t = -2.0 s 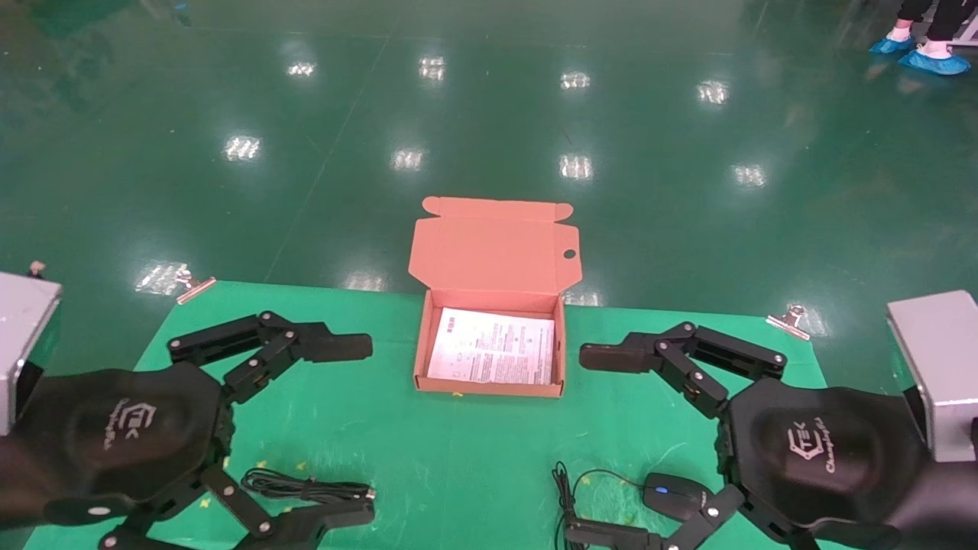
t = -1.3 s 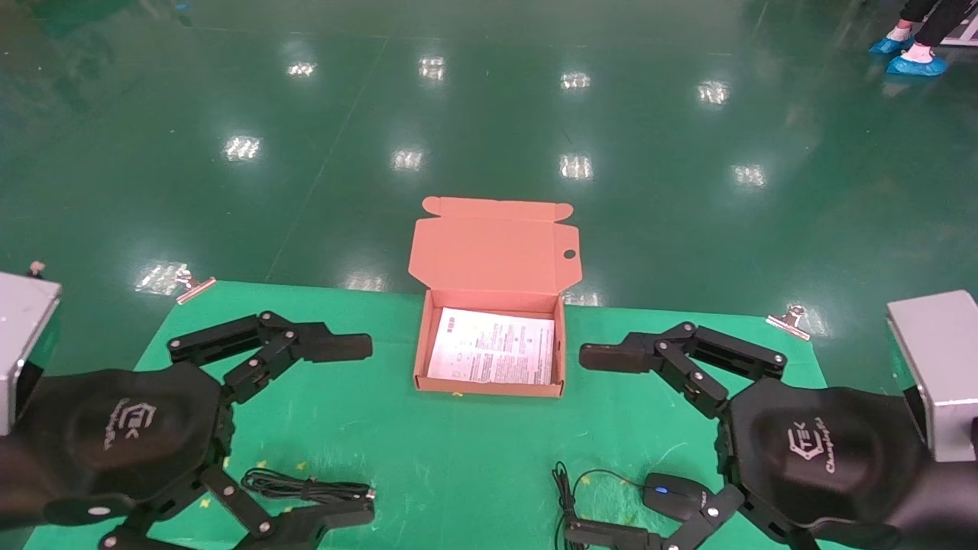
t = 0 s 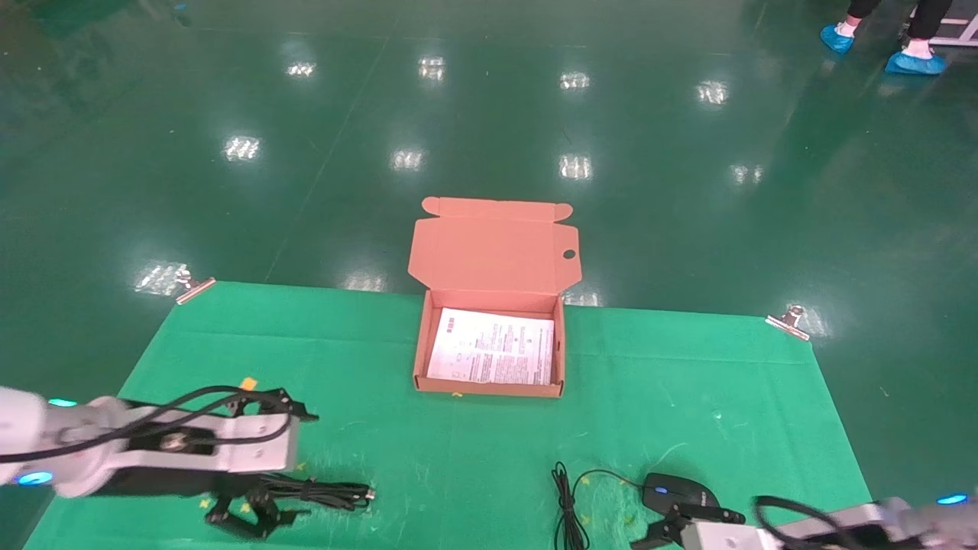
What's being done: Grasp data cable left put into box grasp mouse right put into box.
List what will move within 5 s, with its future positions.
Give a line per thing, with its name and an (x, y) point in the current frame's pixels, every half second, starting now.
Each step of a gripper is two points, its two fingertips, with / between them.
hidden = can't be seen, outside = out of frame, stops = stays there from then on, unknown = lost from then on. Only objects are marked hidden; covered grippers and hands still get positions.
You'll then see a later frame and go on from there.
black bundled data cable: (309, 489) (309, 489) (309, 489) (309, 489) (309, 489) (309, 489) (309, 484) (309, 480) (274, 464) (283, 344) (327, 189)
black wired mouse: (680, 500) (680, 500) (680, 500) (680, 500) (680, 500) (680, 500) (678, 500) (675, 498) (682, 487) (670, 292) (593, 191)
robot's left gripper: (307, 527)/(317, 451) (287, 524)/(295, 458) (294, 524)/(297, 462) (291, 524)/(295, 464) (290, 522)/(294, 463) (293, 518)/(295, 468) (296, 507)/(297, 480) (296, 499)/(296, 489) (263, 484)/(264, 476) (266, 375)/(267, 367) (319, 199)/(318, 191)
robot's right gripper: outside outside/(654, 537) outside/(616, 498) (566, 533)/(590, 486) (558, 530)/(584, 485) (559, 527)/(582, 490) (563, 517)/(574, 498) (568, 510)/(572, 503) (612, 453)/(616, 448) (686, 285)/(691, 280) (622, 120)/(627, 114)

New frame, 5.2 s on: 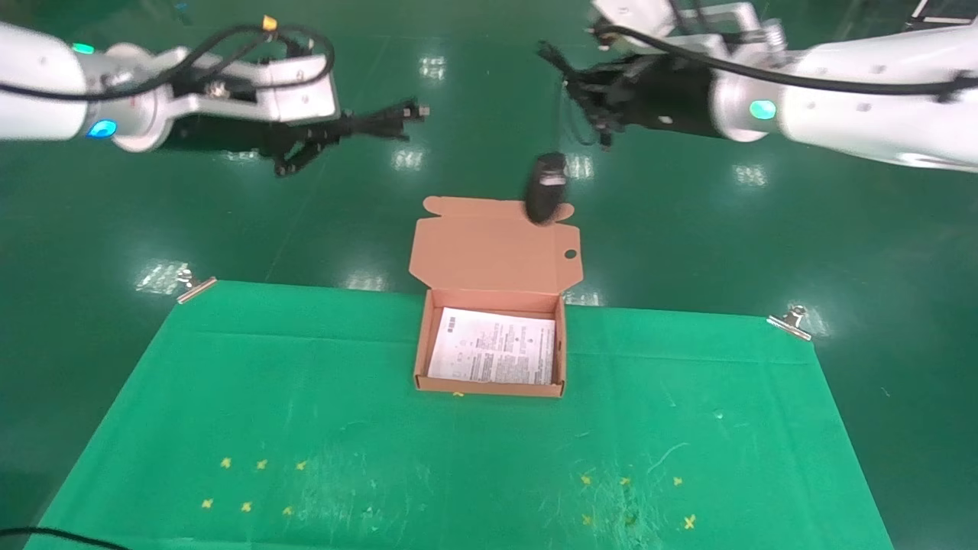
black bundled data cable: (351, 124) (338, 123) (325, 122) (281, 196) (261, 228) (257, 231) (257, 231) (257, 231) (257, 231) (294, 240) (388, 262)
black wired mouse: (546, 188) (520, 176) (495, 165) (472, 267) (465, 296) (472, 338) (471, 338) (471, 338) (475, 336) (479, 332) (481, 329)
robot's left gripper: (329, 149)/(327, 140) (329, 94)/(327, 85) (307, 139)/(305, 131) (263, 210)/(261, 202) (237, 243)/(235, 235) (235, 245)/(234, 237) (235, 245)/(234, 237) (235, 245)/(234, 237) (235, 245)/(234, 237) (245, 246)/(243, 239) (350, 264)/(349, 257)
robot's right gripper: (568, 95)/(573, 89) (499, 65)/(505, 58) (489, 116)/(494, 110) (470, 204)/(475, 199) (459, 262)/(464, 257) (493, 313)/(497, 309) (484, 336)/(488, 331) (482, 340)/(484, 334) (484, 341)/(486, 331) (478, 320)/(486, 293) (539, 255)/(563, 210)

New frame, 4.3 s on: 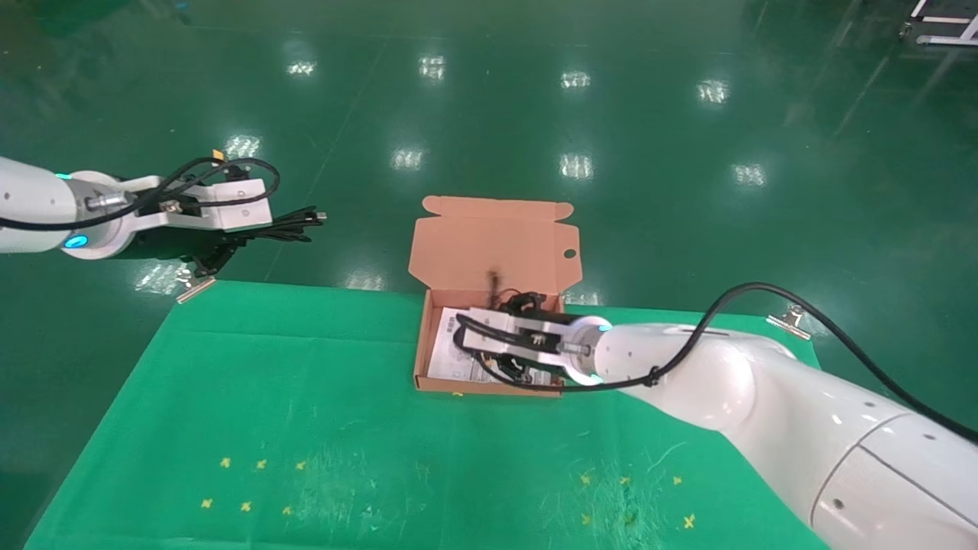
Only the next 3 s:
black bundled data cable: (257, 231) (351, 253) (445, 275) (487, 313) (488, 321) (488, 356) (487, 373)
robot's left gripper: (236, 245)/(235, 238) (296, 253)/(295, 246) (423, 283)/(423, 276) (474, 317)/(474, 310) (476, 323)/(476, 314) (436, 249)/(433, 226) (404, 240)/(391, 193)
robot's right gripper: (482, 336)/(486, 317) (498, 279)/(515, 240) (610, 239)/(645, 186) (673, 238)/(718, 180) (680, 239)/(726, 181) (682, 183)/(733, 119) (674, 182)/(722, 115)

